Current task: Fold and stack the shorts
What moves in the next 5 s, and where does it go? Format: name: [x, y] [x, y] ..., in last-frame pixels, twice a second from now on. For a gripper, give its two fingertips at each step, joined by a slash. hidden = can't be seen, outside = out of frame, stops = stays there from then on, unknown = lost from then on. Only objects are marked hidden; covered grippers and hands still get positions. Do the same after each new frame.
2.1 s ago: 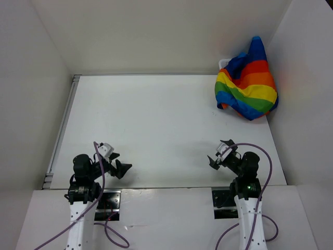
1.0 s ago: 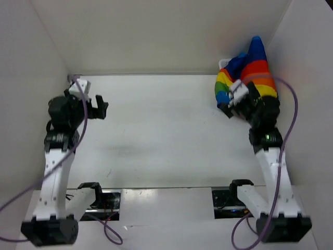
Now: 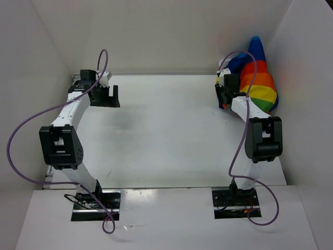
rainbow striped shorts: [248, 83] [249, 79] [241, 64] [202, 49] [166, 75] [150, 120] [150, 120] [150, 120] [152, 117] [155, 112] [155, 112]
robot's left gripper: [104, 105]/[119, 106] [104, 106]/[119, 106] [104, 101]/[119, 102] [97, 94]/[114, 96] [79, 89]/[98, 89] [95, 103]/[111, 104] [101, 137]/[117, 138] [106, 142]/[118, 142] [116, 146]/[116, 146] [115, 133]/[129, 135] [142, 140]/[153, 151]
robot's right gripper: [222, 99]/[230, 97] [232, 87]/[232, 87] [258, 44]/[258, 44] [220, 7]/[220, 7] [177, 56]/[182, 57] [189, 87]/[204, 90] [192, 129]/[206, 127] [185, 138]/[194, 134] [195, 107]/[195, 107] [187, 87]/[203, 82] [172, 96]/[183, 93]

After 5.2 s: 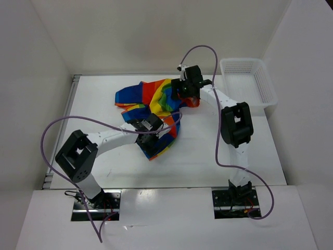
rainbow striped shorts: [155, 112] [155, 112] [155, 111] [155, 111] [155, 111] [155, 104] [157, 82] [152, 66] [140, 84] [153, 103] [174, 112]
robot's left gripper: [141, 143]/[152, 155] [146, 149]/[153, 157] [151, 155]/[151, 155] [150, 153]/[150, 153] [150, 153]/[150, 153] [145, 149]/[145, 149] [114, 100]/[114, 100] [73, 41]/[73, 41] [36, 11]/[36, 11] [117, 58]/[117, 58] [131, 66]/[131, 66]
robot's right gripper: [171, 98]/[182, 96] [172, 105]/[182, 103] [175, 103]/[183, 101] [174, 109]/[182, 107] [173, 109]/[182, 104] [177, 103]/[177, 103] [196, 69]/[196, 69] [217, 29]/[217, 29] [208, 57]/[208, 57] [204, 71]/[204, 71] [208, 81]/[208, 81]

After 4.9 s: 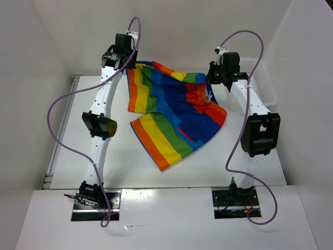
rainbow striped shorts: [173, 110] [180, 123] [184, 137] [186, 139] [185, 139] [184, 133] [182, 119] [173, 110] [162, 109] stops
robot's left gripper: [132, 64]/[132, 64] [151, 119]/[151, 119] [146, 158]/[146, 158] [166, 155]/[168, 158] [166, 153]/[175, 166] [167, 155]/[175, 169] [139, 123]/[152, 131] [134, 122]/[143, 127] [120, 125]/[134, 130] [110, 127]/[125, 131] [108, 129]/[118, 132]
robot's right gripper: [206, 79]/[206, 79] [224, 96]/[224, 96] [229, 109]/[229, 109] [237, 122]/[237, 122] [231, 131]/[246, 127] [226, 131]/[240, 127] [216, 124]/[229, 123] [203, 111]/[216, 108] [190, 99]/[203, 97] [192, 116]/[204, 114] [193, 119]/[204, 118]

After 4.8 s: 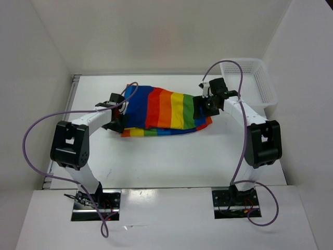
rainbow striped shorts: [161, 111] [161, 111] [161, 111] [161, 110] [163, 111] [169, 119] [170, 118] [164, 122] stops
robot's left gripper: [108, 129]/[119, 133] [106, 129]/[118, 133] [113, 132]/[114, 132] [113, 130]/[113, 130] [111, 111]/[111, 111] [121, 140]/[121, 140] [117, 124]/[117, 124] [113, 126]/[113, 126] [109, 129]/[114, 131] [115, 105]/[122, 107] [129, 127]/[134, 130]
robot's right gripper: [194, 118]/[205, 116] [196, 121]/[207, 120] [196, 123]/[205, 122] [201, 121]/[201, 121] [204, 108]/[204, 108] [214, 126]/[214, 126] [215, 122]/[215, 122] [207, 146]/[207, 146] [211, 149]/[216, 141] [200, 110]/[200, 110] [197, 126]/[197, 126]

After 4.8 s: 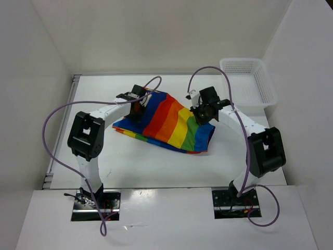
rainbow striped shorts: [163, 123] [163, 118] [159, 113] [158, 111] [158, 111] [158, 111] [159, 111] [161, 110] [167, 108] [168, 108] [165, 109]
robot's left gripper: [131, 119]/[136, 122] [128, 127]/[133, 130] [122, 124]/[128, 127] [121, 123]/[130, 127] [120, 123]/[130, 127] [119, 123]/[129, 127] [119, 124]/[129, 128] [119, 125]/[129, 129] [123, 116]/[133, 119] [144, 115]/[148, 117] [151, 115]/[152, 115]
robot's right gripper: [197, 123]/[197, 123] [198, 124]/[198, 124] [195, 100]/[195, 100] [191, 91]/[203, 89] [193, 116]/[206, 119] [194, 119]/[206, 123] [198, 121]/[204, 123] [202, 119]/[202, 120] [209, 102]/[210, 101] [203, 94]/[204, 93] [168, 100]/[168, 100]

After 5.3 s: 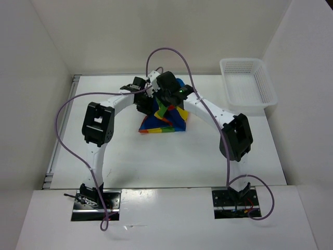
rainbow striped shorts: [165, 109] [160, 105] [155, 110] [156, 111] [157, 111] [158, 111] [157, 111] [157, 111] [158, 111] [158, 111] [160, 111]
robot's left gripper: [150, 115]/[151, 116] [135, 114]/[135, 114] [119, 113]/[125, 115] [120, 96]/[130, 99] [159, 119]/[166, 124] [159, 132]/[165, 136] [159, 131]/[165, 136] [159, 131]/[166, 136] [160, 131]/[167, 136] [160, 131]/[168, 136] [158, 105]/[166, 109]
robot's right gripper: [164, 100]/[165, 99] [202, 93]/[202, 93] [196, 117]/[198, 116] [197, 128]/[210, 125] [198, 100]/[198, 100] [197, 112]/[197, 112] [199, 104]/[199, 104] [200, 103]/[209, 104] [195, 118]/[203, 120] [197, 121]/[198, 121] [202, 116]/[203, 116]

